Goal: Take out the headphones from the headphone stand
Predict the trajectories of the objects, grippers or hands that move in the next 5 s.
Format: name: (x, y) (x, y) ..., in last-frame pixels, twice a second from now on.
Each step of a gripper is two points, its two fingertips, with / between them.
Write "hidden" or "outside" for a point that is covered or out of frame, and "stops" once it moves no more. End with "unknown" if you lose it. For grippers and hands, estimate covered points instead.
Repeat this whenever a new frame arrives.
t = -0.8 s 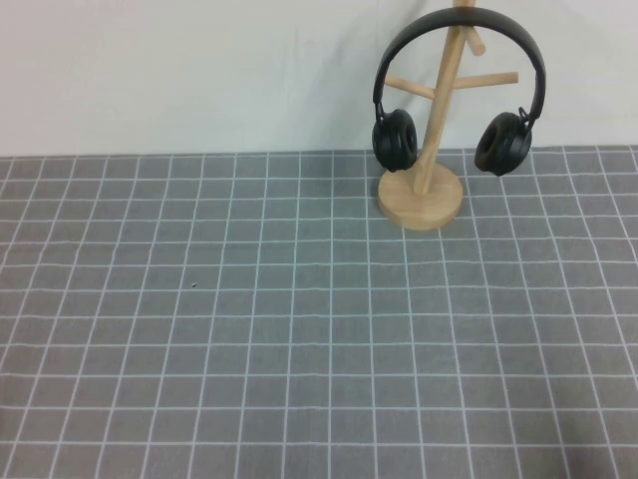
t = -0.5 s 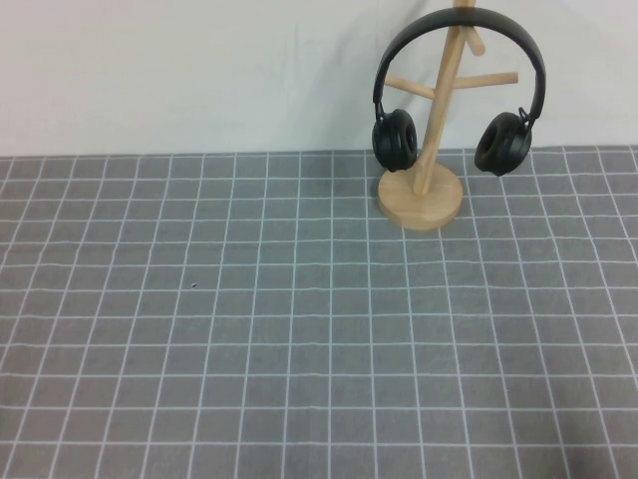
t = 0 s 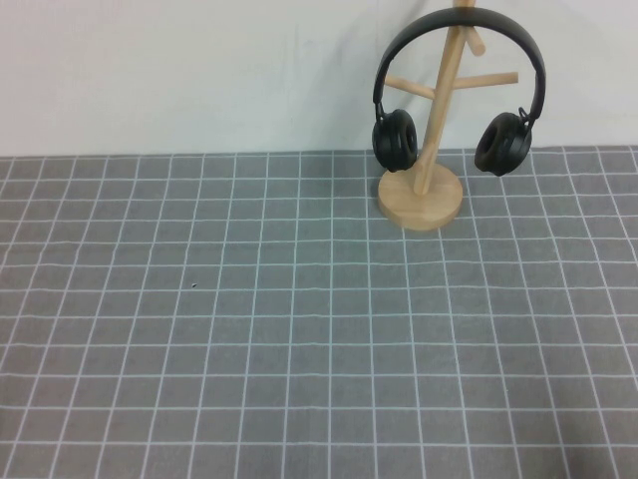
black headphones: (460, 92) (460, 92) (460, 92) (460, 92) (460, 92) (460, 92) (460, 92) (460, 92) (460, 92) (469, 99) (481, 108)
robot's right gripper: outside outside outside outside (632, 245)/(633, 245) (585, 93)/(627, 57) (523, 81)/(562, 27) (523, 57)/(562, 6) (499, 68)/(532, 21) (503, 45)/(516, 23) outside

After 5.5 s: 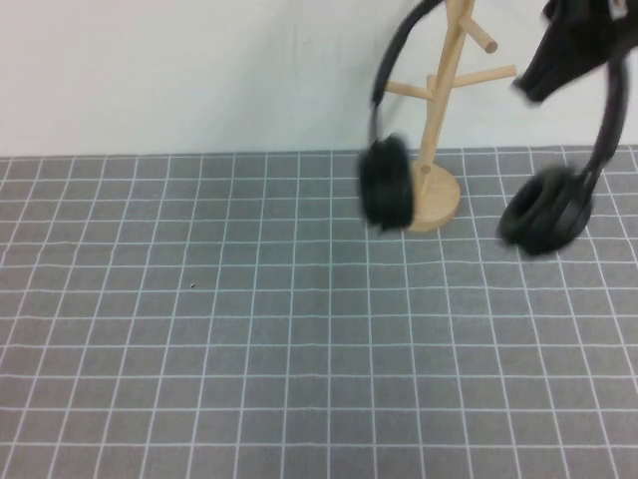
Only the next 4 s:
black headphones: (493, 118) (426, 240) (358, 363) (355, 364) stops
robot's right gripper: (586, 51)/(593, 44) (482, 313)/(487, 309) (417, 344)/(421, 341) (405, 334)/(431, 316) (485, 263)/(489, 261) (636, 313)/(636, 313) outside outside outside

